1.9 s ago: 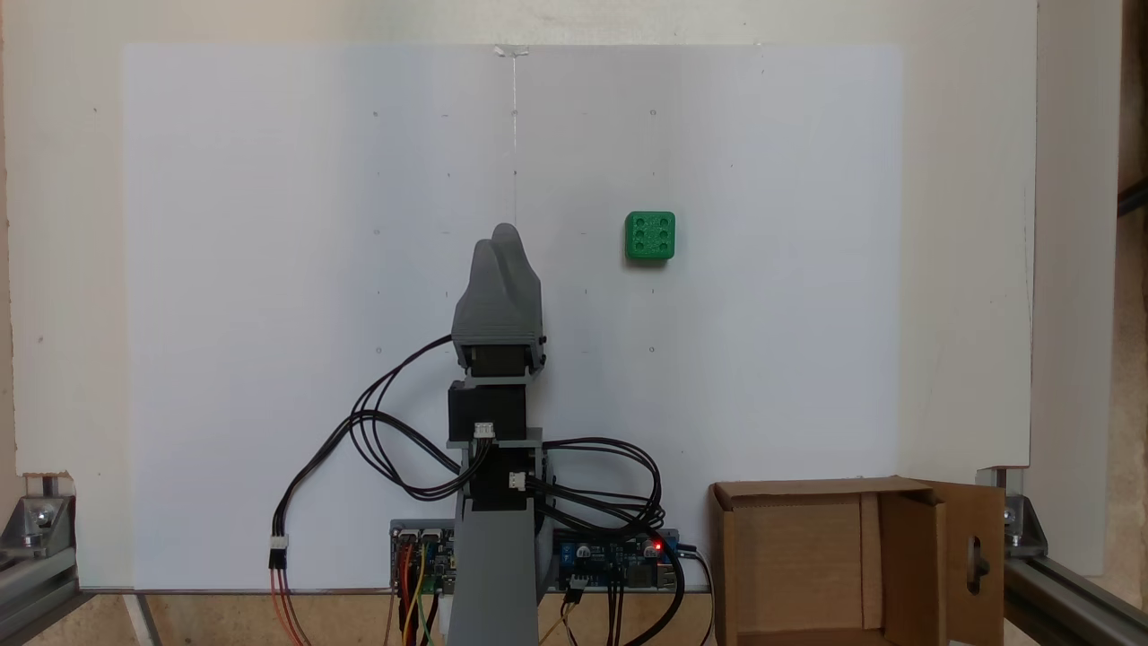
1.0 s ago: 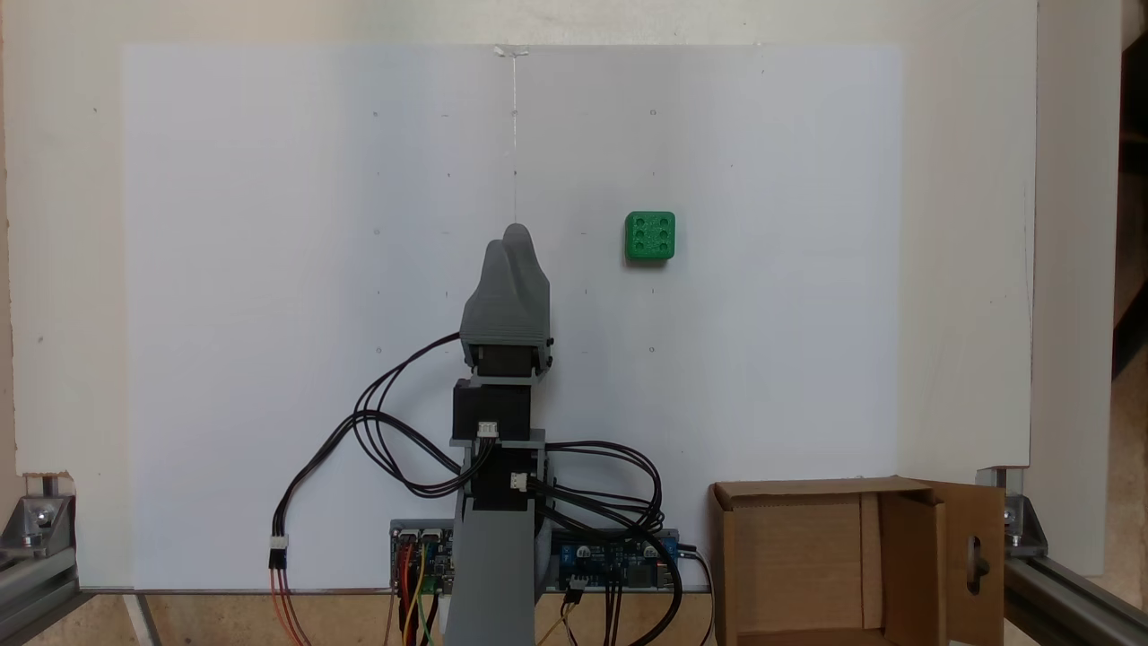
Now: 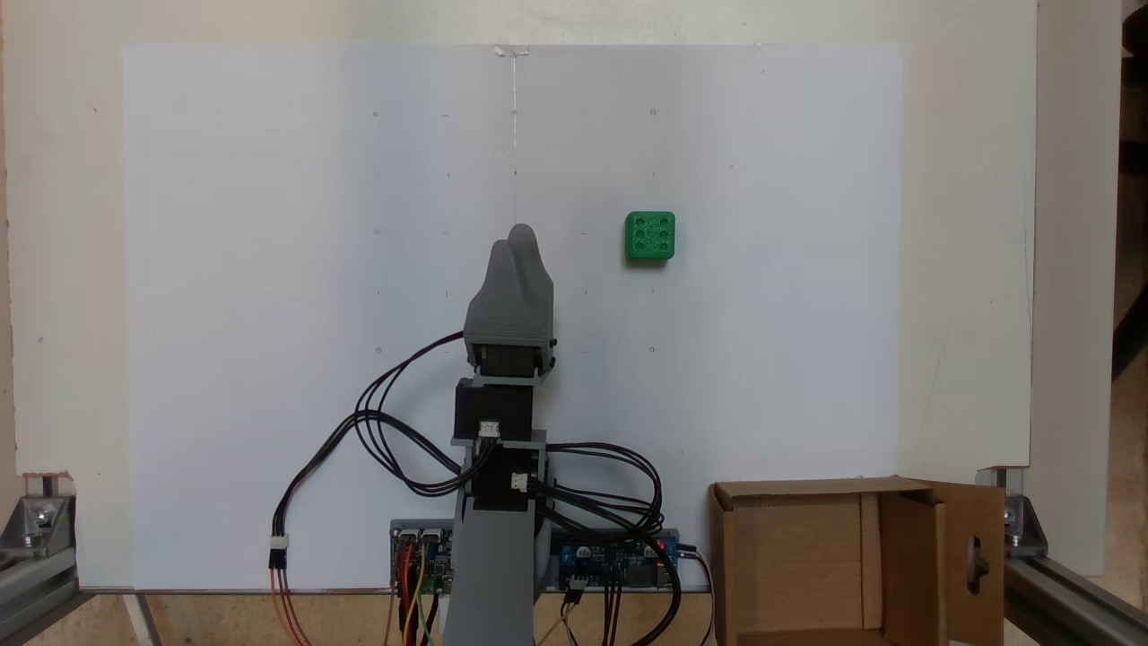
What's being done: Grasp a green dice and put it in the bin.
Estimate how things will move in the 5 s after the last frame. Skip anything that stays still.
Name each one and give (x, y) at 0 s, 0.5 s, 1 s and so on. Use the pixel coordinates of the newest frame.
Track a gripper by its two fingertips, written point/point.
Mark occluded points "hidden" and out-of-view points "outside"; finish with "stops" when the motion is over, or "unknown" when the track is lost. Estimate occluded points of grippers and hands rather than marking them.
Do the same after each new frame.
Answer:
gripper: (500, 256)/(512, 244) (506, 188)/(516, 205) (535, 173)/(536, 228) (580, 203)/(562, 279) (631, 181)/(609, 263) (693, 176)/(673, 260) (679, 169)/(664, 253) (664, 160)/(653, 243) (682, 167)/(669, 246) (673, 186)/(661, 261) (670, 180)/(659, 254)

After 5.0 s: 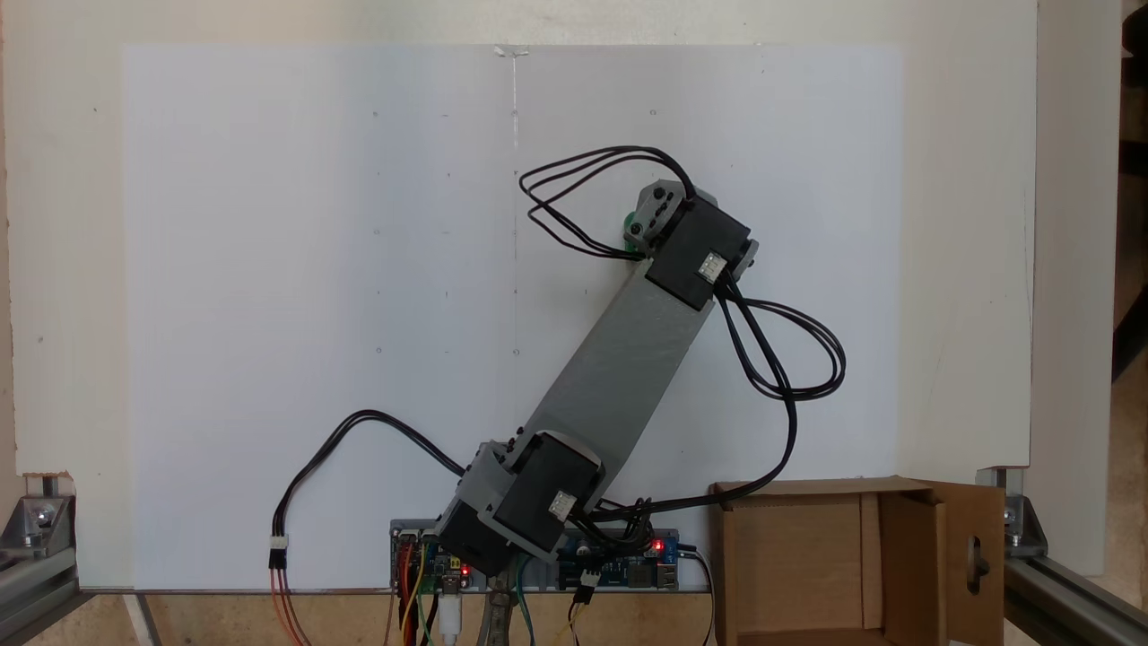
gripper: (670, 180)/(659, 254) (661, 176)/(652, 248) (662, 172)/(653, 244) (662, 171)/(653, 240) (658, 176)/(650, 244) (654, 178)/(647, 246) (660, 173)/(652, 238) (660, 184)/(653, 235) (662, 181)/(655, 232) (667, 191)/(663, 224) (658, 213)/(652, 251)

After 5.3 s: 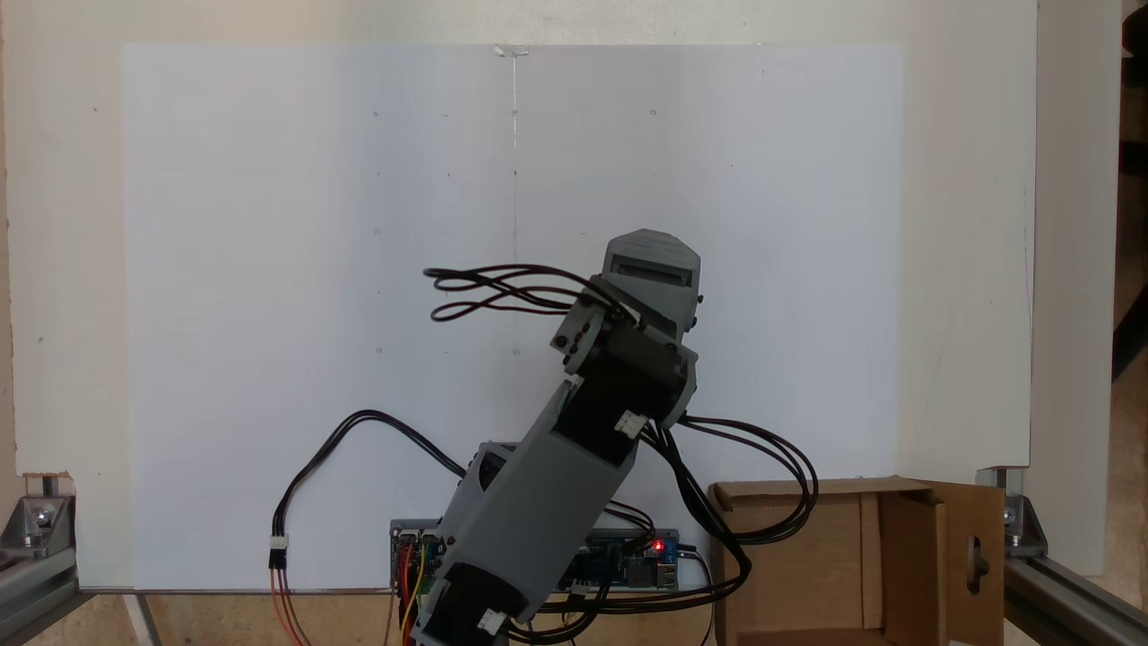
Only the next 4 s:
green dice: hidden (795, 371) (850, 551) (814, 554) (796, 541) (778, 527) stops
gripper: (662, 225)/(651, 265) (860, 346)/(824, 371) (928, 556)/(884, 557) (875, 562)/(831, 564) (1012, 494)/(917, 502) (761, 32)/(714, 110) (507, 47)/(507, 121) (492, 114)/(497, 152) (493, 190)/(498, 197)

